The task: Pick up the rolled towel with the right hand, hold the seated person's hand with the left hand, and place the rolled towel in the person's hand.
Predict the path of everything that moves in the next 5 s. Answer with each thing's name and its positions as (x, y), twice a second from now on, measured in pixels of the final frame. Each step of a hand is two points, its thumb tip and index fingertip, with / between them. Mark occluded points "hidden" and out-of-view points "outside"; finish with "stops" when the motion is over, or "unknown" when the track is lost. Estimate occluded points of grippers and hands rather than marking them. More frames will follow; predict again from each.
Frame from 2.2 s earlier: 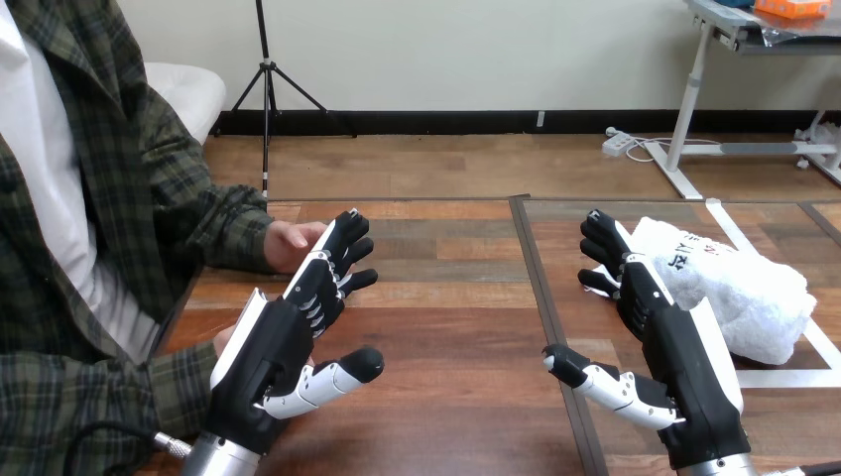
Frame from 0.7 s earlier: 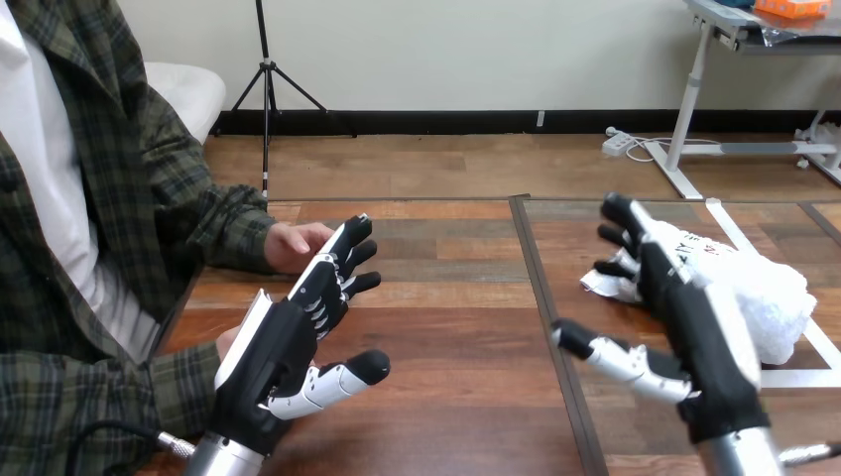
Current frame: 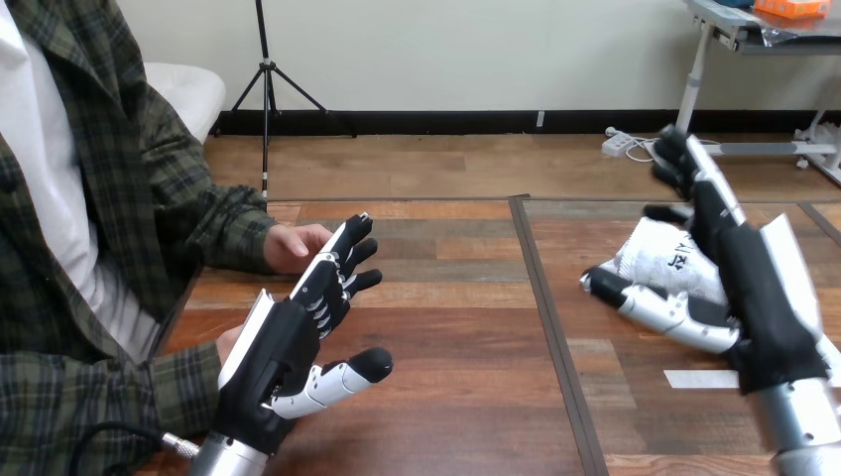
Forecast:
rolled white towel: (710, 289) (710, 289) (710, 289) (710, 289) (710, 289) (711, 290) (721, 293) (737, 296) (744, 299) (749, 301) (753, 305)
left robot hand: (386, 359)/(367, 216) (388, 357)/(368, 216) (390, 356)/(368, 216) (392, 359)/(370, 217) (393, 364)/(371, 222) (391, 373)/(369, 234) (383, 374)/(363, 233) (374, 368)/(354, 222) (365, 378)/(347, 225) (354, 387)/(337, 230) (347, 389)/(331, 228)
right robot hand: (586, 277)/(670, 130) (609, 251)/(691, 107) (628, 225)/(699, 85) (637, 231)/(700, 112) (635, 267)/(687, 171) (637, 290)/(682, 209) (647, 291)/(693, 216) (660, 291)/(708, 217) (667, 298)/(715, 221) (670, 303)/(719, 224) (675, 303)/(724, 224)
human hand on the right: (306, 252)/(335, 246) (304, 255)/(334, 248) (302, 256)/(332, 249) (301, 256)/(332, 249) (301, 257)/(332, 252) (301, 258)/(329, 262) (302, 258)/(329, 266) (304, 258)/(332, 266) (304, 258)/(334, 266) (305, 259)/(339, 270) (306, 259)/(342, 273)

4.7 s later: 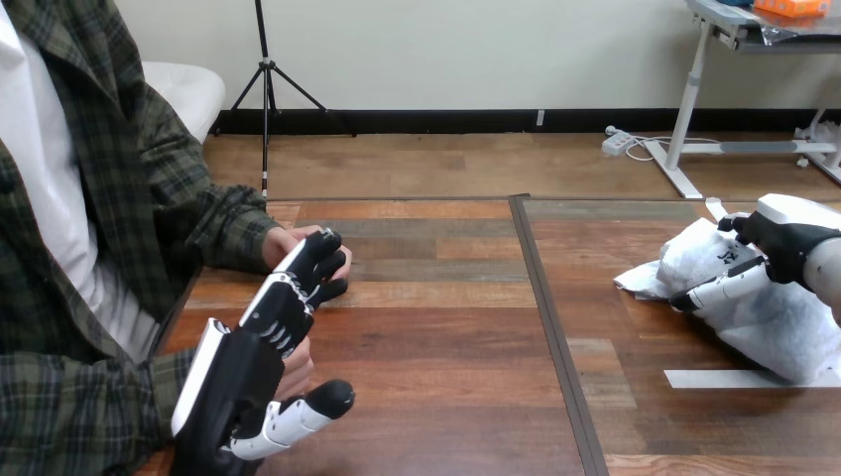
rolled white towel: (750, 302) (754, 306) (754, 327) (750, 343) (739, 347) (728, 346) (717, 344) (708, 341) (712, 335) (716, 330) (719, 330)
right robot hand: (671, 304)/(720, 224) (678, 302)/(727, 225) (694, 310)/(720, 249) (689, 318)/(707, 273) (669, 317)/(692, 281) (648, 307)/(677, 278) (628, 297)/(662, 275) (614, 284)/(650, 267) (602, 281)/(629, 256) (598, 279)/(607, 233) (628, 270)/(647, 200)

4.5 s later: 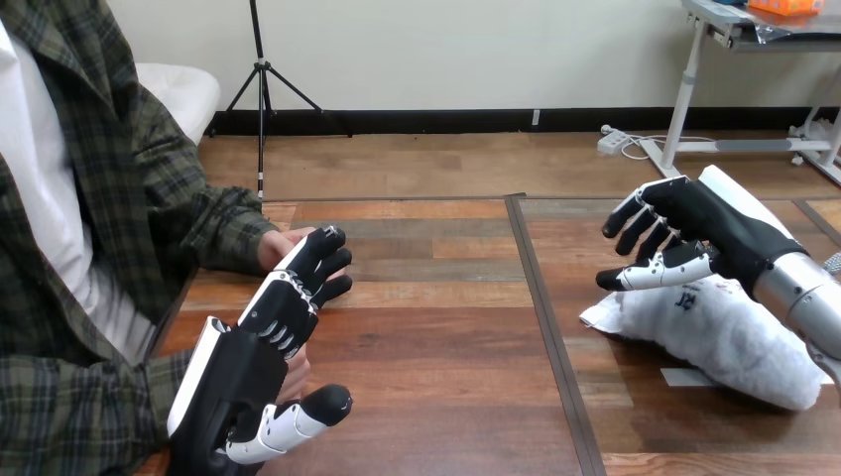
rolled white towel: (716, 330) (719, 330) (721, 330) (723, 330) (723, 330) (721, 330) (712, 328) (703, 322) (691, 320) (678, 318) (666, 319)
right robot hand: (598, 279)/(607, 233) (628, 270)/(647, 200) (659, 261)/(688, 168) (691, 255)/(731, 143) (722, 272)/(776, 164) (715, 329)/(770, 240) (691, 370)/(752, 291) (685, 361)/(739, 280) (674, 360)/(726, 281) (663, 359)/(713, 281) (651, 359)/(702, 281)

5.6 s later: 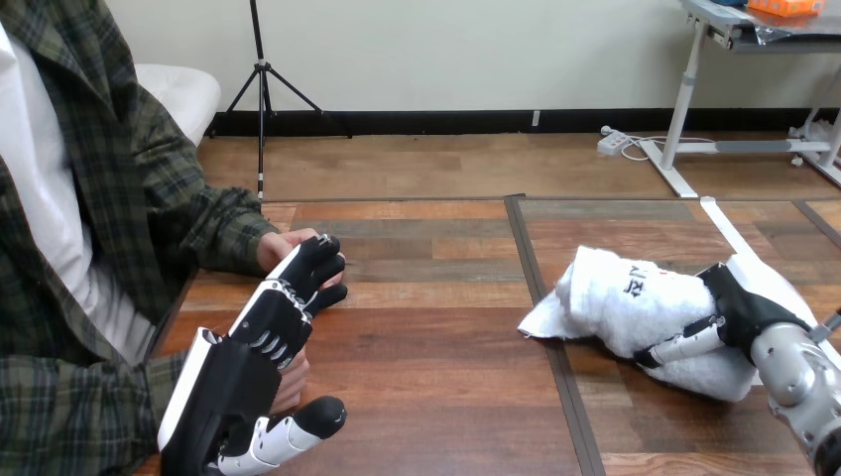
rolled white towel: (653, 323) (653, 316) (640, 301) (626, 281) (611, 271) (599, 267) (596, 278) (594, 293) (593, 293) (594, 281) (589, 254)
left robot hand: (342, 408)/(331, 238) (346, 408)/(328, 234) (339, 412)/(309, 235) (327, 422)/(284, 235) (294, 421)/(243, 235) (261, 422)/(212, 237) (244, 453)/(202, 275) (232, 469)/(205, 310) (224, 469)/(210, 331) (216, 466)/(212, 346) (208, 448)/(218, 346)
right robot hand: (636, 358)/(690, 281) (630, 349)/(692, 281) (614, 333)/(681, 274) (594, 315)/(664, 262) (580, 310)/(652, 256) (570, 310)/(643, 252) (567, 323)/(641, 265) (565, 339)/(639, 281) (562, 340)/(639, 282) (559, 329)/(639, 273) (555, 308)/(637, 247)
human hand on the left: (286, 330)/(302, 341) (286, 330)/(300, 338) (288, 330)/(299, 336) (289, 330)/(298, 334) (292, 329)/(300, 333) (294, 329)/(302, 333) (294, 329)/(302, 333) (293, 328)/(301, 332) (293, 329)/(302, 332) (296, 331)/(304, 334) (301, 341)/(309, 341)

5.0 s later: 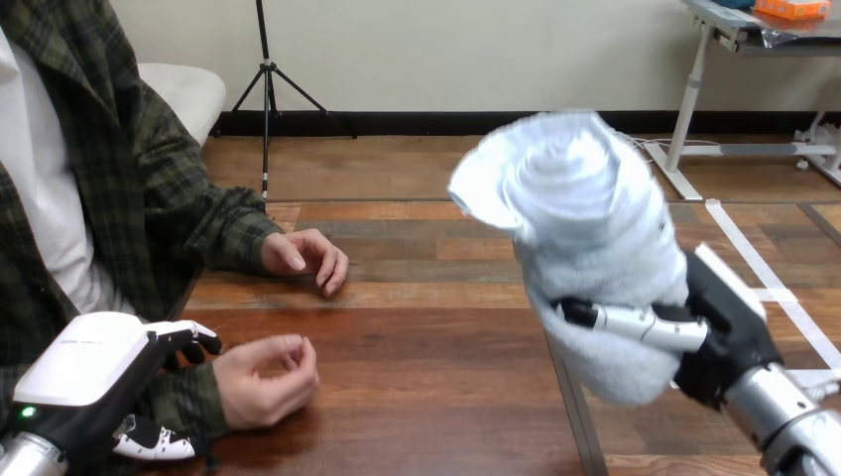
rolled white towel: (589, 254) (598, 206) (636, 150) (648, 145) (640, 155) (640, 155) (618, 183) (596, 210) (583, 249) (562, 277) (532, 296)
left robot hand: (208, 448)/(218, 346) (206, 439)/(212, 346) (197, 431)/(195, 345) (189, 417)/(180, 329) (192, 401)/(176, 313) (196, 388)/(172, 297) (204, 375)/(176, 284) (213, 363)/(179, 271) (226, 358)/(191, 266) (238, 360)/(204, 268) (246, 363)/(214, 271)
right robot hand: (555, 308)/(637, 247) (560, 275)/(647, 205) (585, 241)/(686, 154) (598, 238)/(698, 147) (593, 243)/(691, 153) (591, 245)/(691, 153) (575, 267)/(669, 184) (558, 289)/(646, 215) (550, 313)/(629, 248) (533, 331)/(604, 270) (508, 345)/(574, 282)
human hand on the left: (301, 341)/(309, 341) (305, 343)/(311, 345) (304, 326)/(310, 326) (294, 295)/(302, 293) (289, 272)/(298, 274) (282, 252)/(294, 252) (280, 237)/(297, 241) (278, 221)/(299, 230) (287, 211)/(329, 237) (300, 206)/(355, 256) (311, 206)/(366, 273)

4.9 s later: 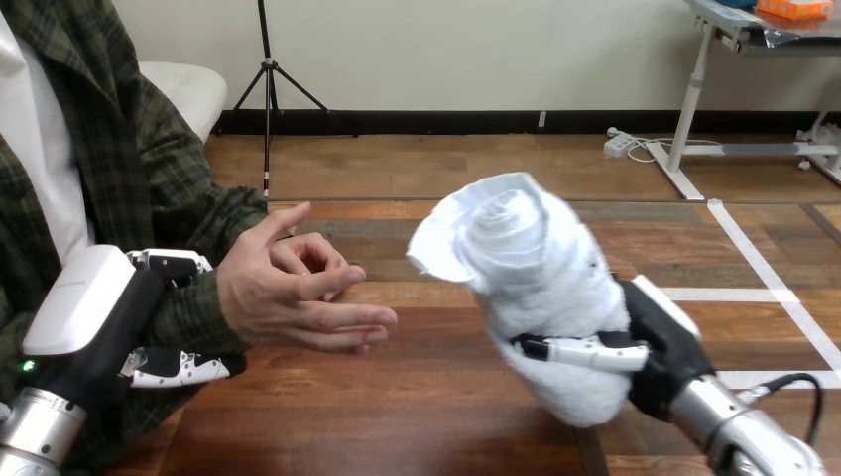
rolled white towel: (539, 295) (503, 302) (469, 306) (438, 306) (418, 304) (414, 308) (402, 306) (392, 299) (384, 285) (382, 274) (384, 255)
left robot hand: (244, 363)/(212, 271) (255, 364)/(223, 271) (271, 365)/(241, 270) (295, 366)/(262, 270) (312, 366)/(278, 269) (319, 367)/(282, 271) (317, 366)/(280, 270) (312, 360)/(274, 266) (308, 352)/(265, 258) (307, 346)/(265, 250) (314, 341)/(271, 230)
right robot hand: (514, 343)/(581, 281) (484, 350)/(547, 282) (450, 352)/(511, 279) (414, 353)/(475, 275) (392, 353)/(451, 273) (386, 359)/(444, 276) (373, 359)/(429, 274) (367, 351)/(421, 266) (360, 338)/(412, 251) (360, 332)/(407, 239) (370, 308)/(408, 217)
human hand on the left: (309, 206)/(364, 274) (323, 207)/(377, 270) (341, 213)/(400, 265) (357, 217)/(432, 246) (355, 215)/(437, 220) (355, 218)/(410, 233) (346, 215)/(401, 233) (335, 209)/(389, 226) (322, 196)/(376, 213) (314, 191)/(368, 205) (307, 177)/(360, 190)

